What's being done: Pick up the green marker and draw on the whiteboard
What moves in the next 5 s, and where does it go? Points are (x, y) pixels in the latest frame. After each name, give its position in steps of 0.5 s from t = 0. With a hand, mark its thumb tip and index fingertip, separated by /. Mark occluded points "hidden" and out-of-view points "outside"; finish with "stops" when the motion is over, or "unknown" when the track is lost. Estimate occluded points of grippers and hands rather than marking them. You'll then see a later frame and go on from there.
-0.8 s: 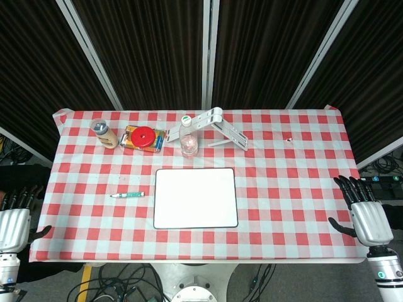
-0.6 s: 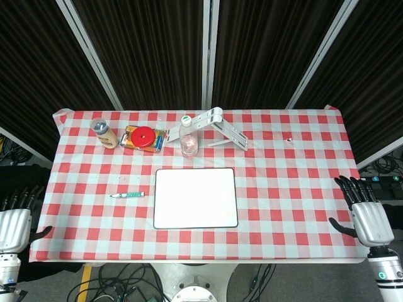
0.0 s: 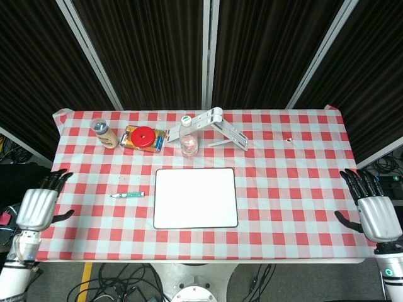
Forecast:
green marker: (127, 195) (127, 195) (127, 195) (127, 195) (128, 195) (134, 193) (172, 189) (188, 188) (191, 194) stops
left robot hand: (74, 211)/(72, 173) (120, 197)/(125, 177) (132, 196)/(134, 184) (138, 196)/(140, 189) (139, 195)/(140, 189) (143, 193)/(145, 187) (179, 191)/(179, 182) (194, 190)/(195, 180) (197, 196)/(198, 186) stops

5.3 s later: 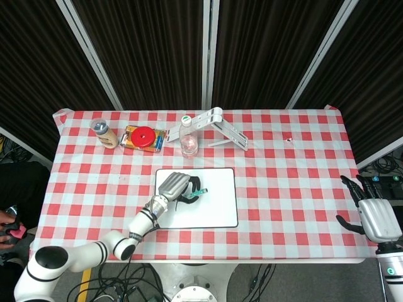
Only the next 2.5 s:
green marker: (192, 195) (205, 198) (190, 190) (141, 182) (127, 184) (127, 184)
left robot hand: (198, 198)/(198, 188) (211, 200)/(212, 191) (196, 193)/(199, 184) (146, 186)/(151, 176) (124, 187)/(129, 169) (88, 181)/(88, 151)
right robot hand: (336, 216)/(341, 176) (343, 217)/(348, 177) (343, 217)/(349, 177) (337, 218)/(341, 178) (340, 220)/(346, 180) (348, 220)/(356, 181)

